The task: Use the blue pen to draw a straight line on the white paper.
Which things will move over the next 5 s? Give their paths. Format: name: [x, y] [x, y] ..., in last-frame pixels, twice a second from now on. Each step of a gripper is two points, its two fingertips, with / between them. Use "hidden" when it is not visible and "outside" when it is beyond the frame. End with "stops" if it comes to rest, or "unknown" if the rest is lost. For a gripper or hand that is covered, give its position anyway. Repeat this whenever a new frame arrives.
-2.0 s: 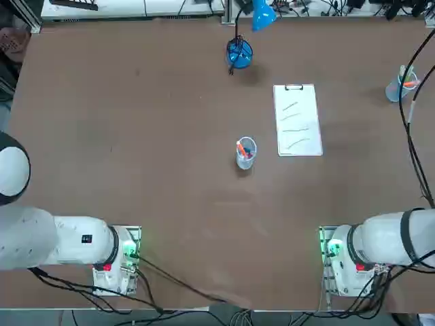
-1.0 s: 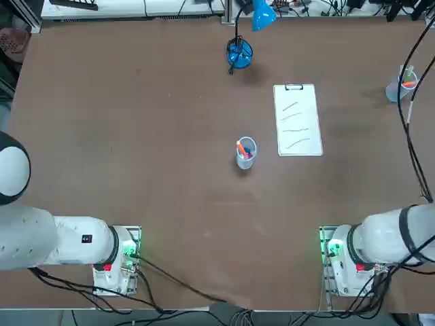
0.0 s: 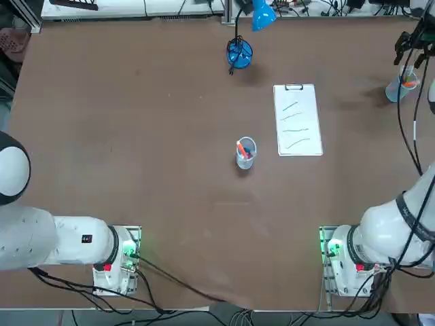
blue pen: [399, 82] [399, 82] [399, 82] [399, 82] [399, 82] [399, 82] [399, 82] [399, 82] [400, 82] [403, 81] [410, 75]
right gripper: [396, 65]/[416, 68] [392, 72]/[411, 76] [394, 72]/[412, 76] [395, 74]/[412, 78] [397, 73]/[413, 77] [400, 73]/[415, 78] [400, 74]/[415, 78] [400, 75]/[414, 79] [401, 76]/[414, 79] [403, 76]/[412, 79] [410, 69]/[417, 73]

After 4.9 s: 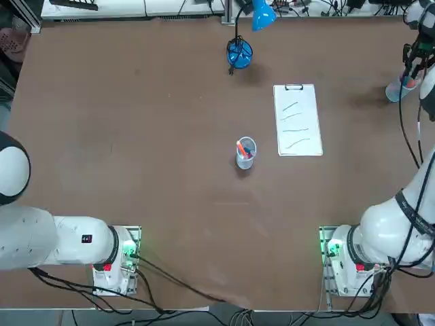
blue pen: [405, 79] [423, 62] [417, 43] [370, 43] [354, 60] [338, 78] [322, 96] [318, 100] [313, 104] [309, 106] [301, 109]
right gripper: [406, 74]/[413, 77] [423, 56]/[430, 58] [420, 31]/[427, 34] [372, 31]/[380, 33] [354, 51]/[362, 53] [336, 72]/[344, 73] [319, 92]/[326, 93] [314, 97]/[321, 98] [309, 101]/[317, 103] [306, 104]/[313, 105] [298, 107]/[306, 108]

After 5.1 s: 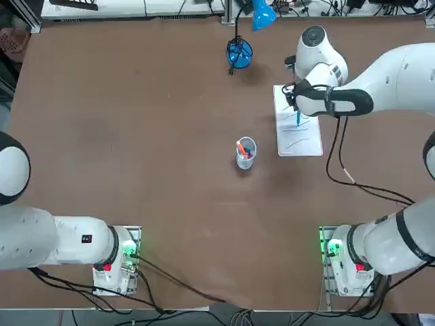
blue pen: [299, 110] [292, 114] [294, 107] [304, 90] [319, 71] [349, 47] [369, 43] [387, 43] [411, 42] [414, 50] [410, 60]
right gripper: [296, 108]/[303, 109] [289, 112]/[296, 113] [291, 104]/[298, 105] [301, 86]/[309, 87] [317, 65]/[325, 66] [348, 39]/[357, 37] [367, 34]/[376, 32] [384, 36]/[393, 34] [406, 38]/[415, 35] [409, 45]/[418, 43] [406, 54]/[414, 52]

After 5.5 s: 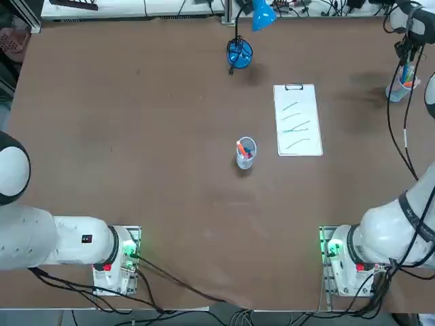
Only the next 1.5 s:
blue pen: [406, 70] [404, 75] [399, 82] [399, 82]
right gripper: [403, 64]/[411, 62] [402, 67]/[409, 65] [398, 58]/[420, 47] [394, 30]/[417, 24]

